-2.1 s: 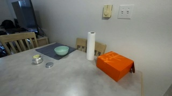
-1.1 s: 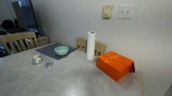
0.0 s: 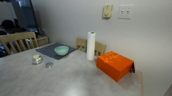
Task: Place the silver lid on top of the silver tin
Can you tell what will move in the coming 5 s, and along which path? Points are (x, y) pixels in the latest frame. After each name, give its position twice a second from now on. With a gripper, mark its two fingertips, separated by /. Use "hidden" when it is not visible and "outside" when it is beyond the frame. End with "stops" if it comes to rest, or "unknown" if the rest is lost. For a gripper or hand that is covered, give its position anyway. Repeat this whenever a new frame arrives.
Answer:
gripper: outside outside outside outside outside (20, 70)/outside (25, 73)/(4, 72) (36, 69)/(18, 69) (36, 73)/(18, 74) (47, 66)/(33, 67) (49, 64)/(36, 66)

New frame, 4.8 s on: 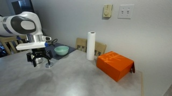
silver lid: (49, 65) (49, 65) (49, 65) (49, 65) (49, 65) (49, 65) (49, 65) (49, 65) (48, 65) (48, 65) (45, 60)
gripper: (49, 64)/(36, 66) (48, 65)/(35, 67) (50, 63)/(38, 65) (49, 62)/(38, 64) (52, 61)/(41, 63) (55, 62)/(45, 63) (53, 62)/(43, 63) (54, 64)/(44, 65) (52, 65)/(44, 65) (52, 65)/(45, 65) (50, 61)/(43, 62)

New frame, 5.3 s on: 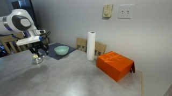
silver lid: (43, 56) (40, 56) (36, 56) (33, 56) (34, 54) (35, 53) (35, 53) (34, 55) (35, 56) (35, 56) (37, 54)
gripper: (48, 55)/(40, 57) (40, 50)/(32, 52) (37, 52)/(29, 54) (37, 55)/(29, 58) (37, 52)/(30, 55) (41, 50)/(34, 53) (39, 52)/(31, 54) (39, 53)/(31, 55) (39, 55)/(31, 57) (40, 55)/(31, 57) (41, 53)/(33, 55)

